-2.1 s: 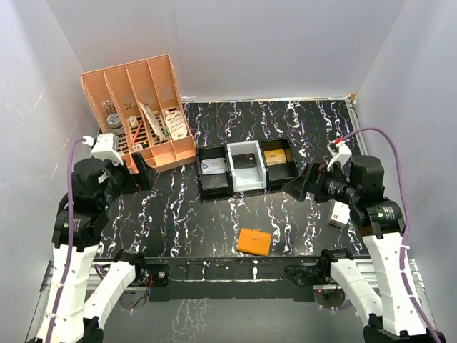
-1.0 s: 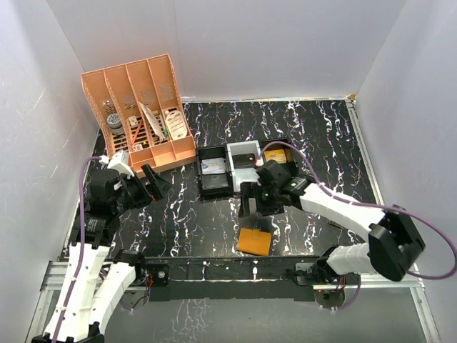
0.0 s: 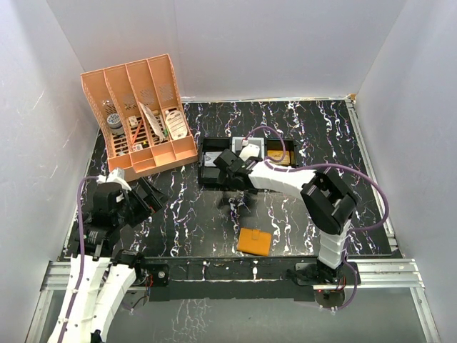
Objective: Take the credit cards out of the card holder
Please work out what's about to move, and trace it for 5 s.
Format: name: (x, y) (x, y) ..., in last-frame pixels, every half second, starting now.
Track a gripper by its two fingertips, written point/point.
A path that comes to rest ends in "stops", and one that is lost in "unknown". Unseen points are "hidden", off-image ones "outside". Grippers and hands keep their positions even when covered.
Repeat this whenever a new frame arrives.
orange card holder: (254, 242) (254, 242) (254, 242) (249, 240) (236, 237) (233, 237) (233, 237) (233, 237) (232, 237) (229, 237) (228, 235)
robot's left gripper: (150, 210)/(170, 196) (158, 202)/(175, 191) (172, 195)/(184, 187) (181, 213)/(191, 202) (181, 217)/(191, 203) (187, 218)/(199, 205) (206, 237)/(225, 227) (206, 246)/(222, 238) (213, 245)/(221, 241) (216, 244)/(221, 241) (211, 240)/(220, 235)
robot's right gripper: (226, 181)/(250, 188) (238, 192)/(265, 193) (246, 236)/(269, 241) (234, 248)/(259, 252) (210, 239)/(231, 243) (240, 220)/(258, 219) (246, 230)/(261, 231) (244, 237)/(255, 239) (243, 240)/(250, 242) (243, 241)/(246, 243) (243, 234)/(244, 234)

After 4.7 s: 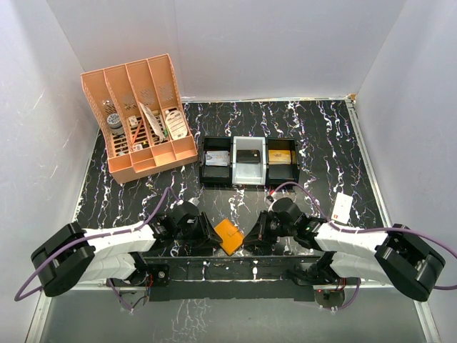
orange card holder: (228, 237) (228, 234) (228, 233) (223, 232) (227, 227) (243, 221) (249, 218) (247, 219) (244, 221) stops
robot's left gripper: (216, 244)/(222, 240) (209, 241)/(218, 236) (211, 243)/(219, 240) (215, 243)/(220, 240) (206, 238)/(218, 234) (187, 230)/(201, 224) (185, 224)/(201, 217) (225, 233)/(236, 228) (232, 231)/(238, 228) (231, 228)/(237, 226) (229, 229)/(243, 223)
robot's right gripper: (243, 240)/(244, 241) (242, 229)/(248, 231) (233, 229)/(249, 231) (234, 234)/(238, 234) (239, 222)/(241, 223) (250, 207)/(252, 207) (255, 206)/(267, 206) (250, 216)/(263, 216) (252, 219)/(264, 220) (249, 221)/(251, 221) (252, 215)/(253, 215)

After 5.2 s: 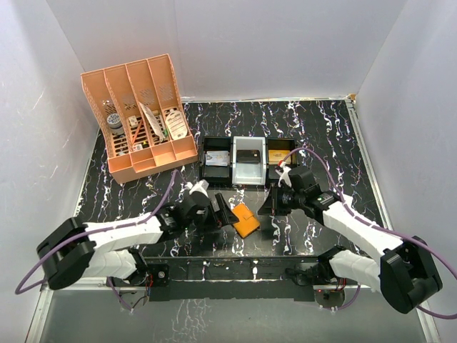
orange card holder: (244, 220) (242, 220) (241, 218) (252, 206) hidden hidden (236, 222) (236, 222) (236, 222) (236, 224) (236, 226)
robot's left gripper: (220, 226)/(238, 219) (221, 231)/(231, 227) (235, 228)/(239, 226) (228, 228)/(242, 222) (190, 227)/(208, 214) (168, 229)/(188, 214) (175, 224)/(191, 213) (208, 223)/(225, 218) (224, 222)/(230, 221) (226, 226)/(229, 225) (226, 229)/(232, 229)
robot's right gripper: (258, 213)/(259, 213) (253, 219)/(262, 220) (250, 221)/(254, 222) (257, 212)/(258, 212) (265, 212)/(267, 211) (245, 227)/(247, 226) (218, 210)/(233, 204) (238, 213)/(253, 213) (238, 217)/(251, 219) (244, 223)/(247, 225) (242, 228)/(247, 230)

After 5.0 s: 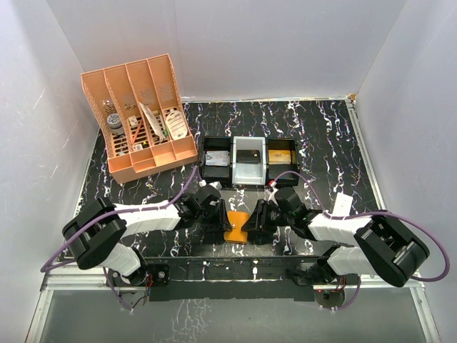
robot's left gripper: (226, 230)/(232, 229) (220, 224)/(238, 226) (220, 220)/(234, 224) (226, 221)/(231, 223) (212, 223)/(227, 226) (204, 221)/(218, 222) (209, 218)/(228, 219) (212, 222)/(230, 223) (210, 227)/(218, 227) (200, 231)/(212, 231) (209, 232)/(214, 231)
robot's right gripper: (242, 228)/(247, 231) (245, 226)/(247, 227) (247, 224)/(250, 225) (238, 221)/(246, 225) (237, 220)/(246, 224) (241, 220)/(250, 224) (244, 217)/(251, 220) (255, 214)/(262, 219) (251, 221)/(258, 227) (242, 218)/(250, 223) (230, 221)/(238, 224)

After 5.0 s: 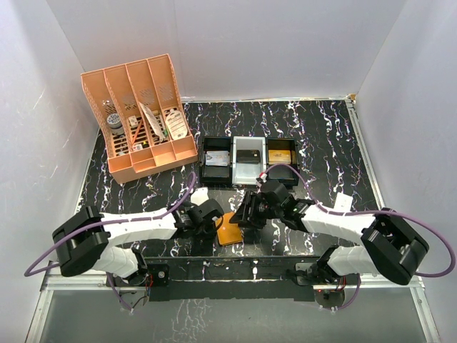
orange card holder: (229, 229) (229, 229) (231, 224) (233, 223) (233, 223) (233, 222) (233, 222) (234, 223) (236, 222) (237, 222) (227, 226)
robot's left gripper: (209, 232)/(214, 231) (212, 228)/(214, 228) (219, 220)/(220, 220) (222, 218)/(223, 218) (222, 218)/(223, 218) (222, 217)/(224, 217) (221, 216)/(222, 216) (217, 218)/(218, 218) (227, 213)/(229, 213) (222, 216)/(223, 216) (195, 231)/(197, 231)
robot's right gripper: (230, 221)/(238, 224) (235, 227)/(245, 230) (226, 224)/(242, 229) (230, 220)/(243, 224) (231, 219)/(245, 223) (230, 220)/(243, 223) (235, 219)/(246, 222) (245, 219)/(260, 223) (247, 218)/(265, 222) (249, 209)/(265, 214) (240, 216)/(250, 220)

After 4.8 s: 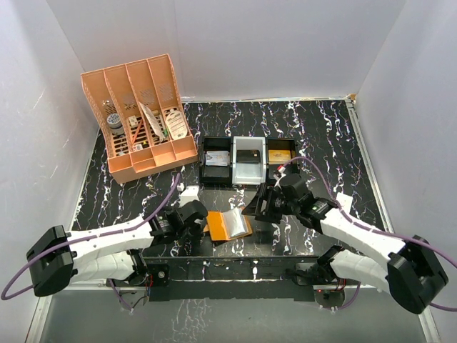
orange card holder: (228, 225) (225, 227) (225, 227) (226, 227) (225, 227) (224, 227) (225, 225) (222, 225) stops
robot's left gripper: (201, 228)/(202, 228) (195, 231)/(197, 231) (196, 231)/(197, 231) (198, 231)/(199, 231) (195, 229)/(196, 229) (198, 228)/(200, 228) (191, 229)/(204, 223) (190, 229)/(203, 223) (193, 233)/(204, 230) (203, 227)/(203, 226) (203, 230)/(204, 230)
robot's right gripper: (243, 212)/(255, 217) (232, 209)/(242, 213) (229, 217)/(239, 221) (222, 222)/(229, 224) (205, 228)/(217, 231) (205, 225)/(217, 231) (206, 223)/(218, 230) (203, 220)/(215, 228) (203, 220)/(214, 227) (206, 217)/(218, 223) (225, 208)/(236, 212)

